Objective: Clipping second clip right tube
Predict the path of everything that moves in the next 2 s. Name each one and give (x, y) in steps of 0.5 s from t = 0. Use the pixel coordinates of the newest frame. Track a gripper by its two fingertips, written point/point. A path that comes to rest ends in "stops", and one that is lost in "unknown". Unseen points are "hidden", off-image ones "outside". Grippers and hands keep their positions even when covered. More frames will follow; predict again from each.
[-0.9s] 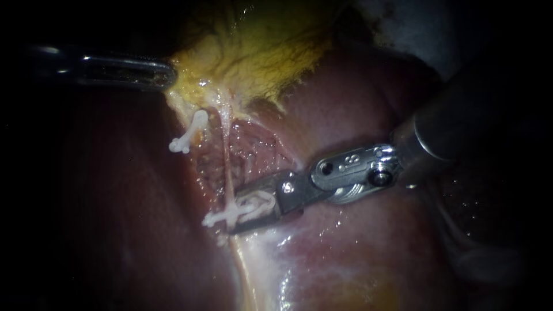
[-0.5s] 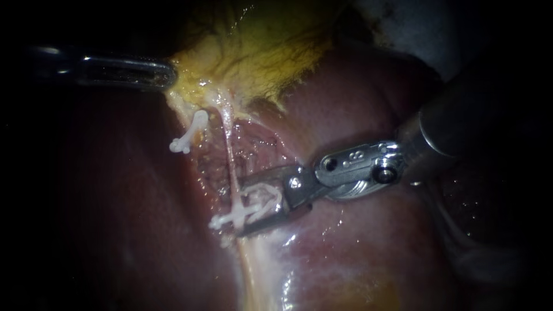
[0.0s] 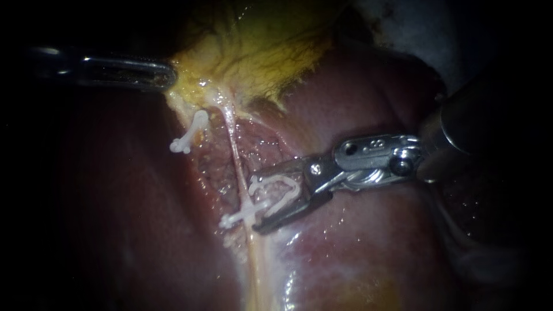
white surgical clip: (275, 195) (264, 192) (254, 193) (243, 194) (233, 195)
right gripper: (252, 179)/(255, 229) (242, 181)/(240, 225) (229, 188)/(228, 223) (215, 197)/(217, 221) (200, 206)/(206, 219)

